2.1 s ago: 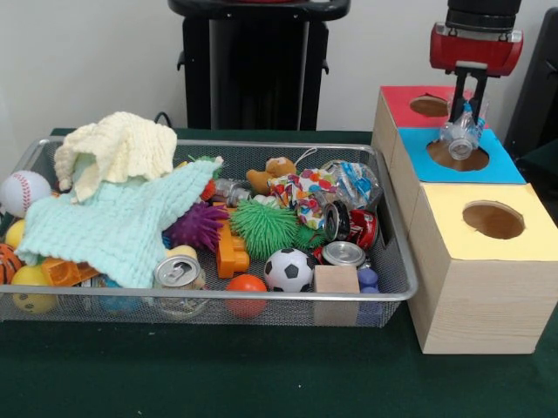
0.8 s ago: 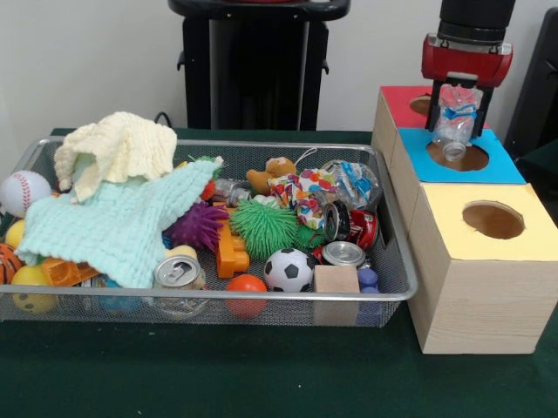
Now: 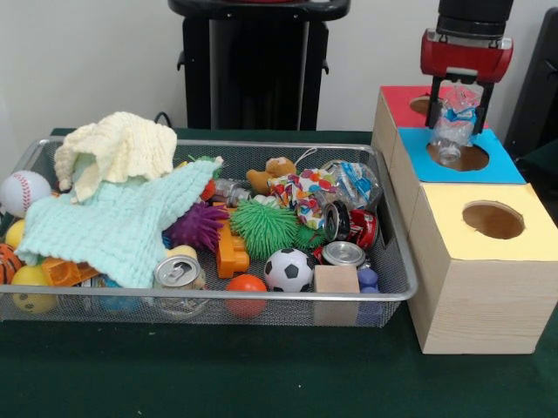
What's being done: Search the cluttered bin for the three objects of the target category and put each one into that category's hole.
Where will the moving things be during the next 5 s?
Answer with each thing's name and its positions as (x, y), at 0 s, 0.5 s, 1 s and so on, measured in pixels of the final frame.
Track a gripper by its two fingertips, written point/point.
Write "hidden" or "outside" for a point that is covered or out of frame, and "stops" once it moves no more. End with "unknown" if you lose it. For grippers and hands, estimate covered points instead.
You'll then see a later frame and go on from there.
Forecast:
crushed clear plastic bottle: (455, 125) (452, 132) (451, 134) (451, 134) (451, 134) (451, 134) (451, 134) (449, 135) (449, 136) (449, 136) (452, 152)
gripper: (463, 132)/(431, 127) (470, 120)/(437, 117) (478, 112)/(444, 109) (478, 112)/(444, 109) (477, 113)/(444, 110) (462, 111)/(462, 111) (464, 111)/(464, 111) (460, 116)/(460, 116) (461, 117)/(461, 117) (463, 119)/(463, 119) (461, 138)/(461, 138)

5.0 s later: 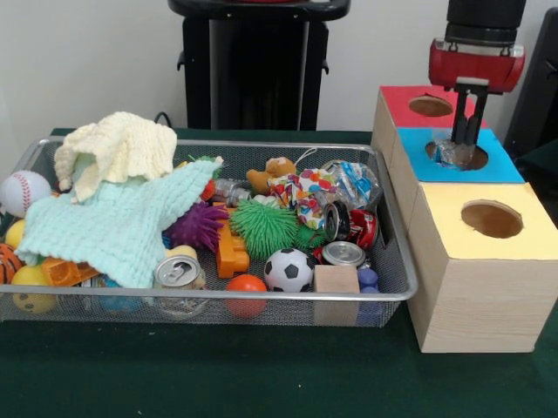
gripper: (461, 138)/(461, 138) (439, 169)/(439, 169) (436, 172)/(436, 172) (466, 172)/(434, 170) (465, 168)/(435, 165) (452, 163)/(452, 163) (444, 153)/(444, 153) (398, 139)/(398, 139) (389, 134)/(369, 132) (403, 134)/(369, 130) (399, 132)/(366, 126)

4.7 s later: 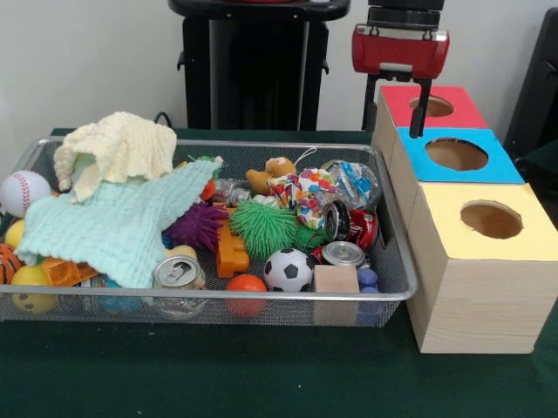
gripper: (404, 134)/(370, 130) (401, 130)/(369, 123) (392, 134)/(366, 124) (332, 142)/(313, 130) (281, 146)/(266, 133) (329, 158)/(313, 143) (372, 167)/(354, 154) (372, 172)/(354, 159) (365, 177)/(349, 163) (347, 184)/(332, 169) (340, 182)/(326, 167)

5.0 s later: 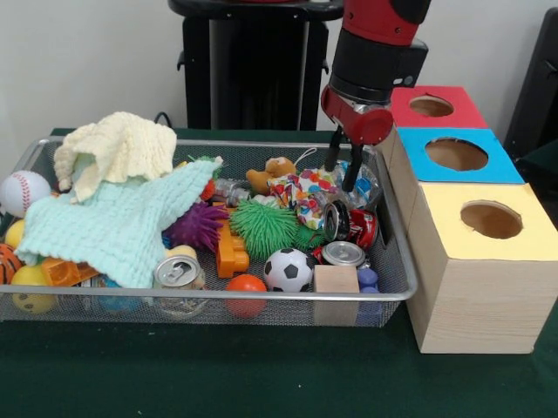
crushed clear plastic bottle: (353, 186) (353, 186) (353, 186) (353, 186) (353, 186) (354, 187) (356, 188) (348, 185) (345, 181) (351, 172) (364, 155)
multicolored dotted cloth: (304, 196) (304, 196) (304, 196) (304, 197) (302, 199) (304, 198) (308, 203) (307, 207) stops
silver-topped can: (343, 260) (343, 260) (343, 260) (343, 260) (343, 260) (342, 261) (337, 262) (336, 262) (335, 262) (332, 263) (328, 263)
gripper: (340, 180)/(326, 165) (338, 168)/(325, 153) (332, 163)/(320, 149) (322, 171)/(310, 157) (323, 178)/(311, 163) (340, 190)/(327, 177) (341, 195)/(329, 183) (371, 186)/(358, 178) (369, 177)/(369, 177) (371, 172)/(371, 172) (389, 152)/(389, 152)

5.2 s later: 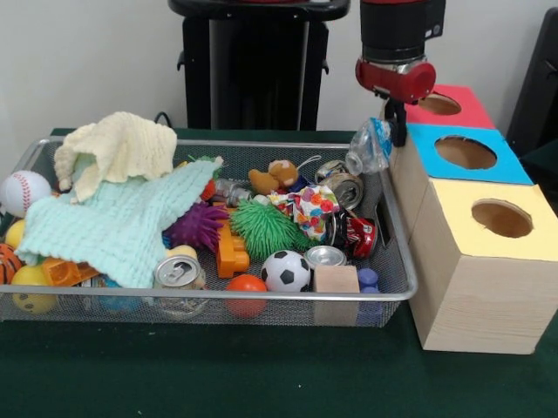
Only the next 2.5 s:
crushed clear plastic bottle: (369, 148) (387, 108) (400, 104) (435, 113) (481, 117) (500, 119)
gripper: (390, 145)/(390, 145) (395, 105)/(395, 105) (399, 96)/(399, 96) (430, 104)/(430, 104) (477, 108)/(477, 108) (489, 110)/(489, 110)

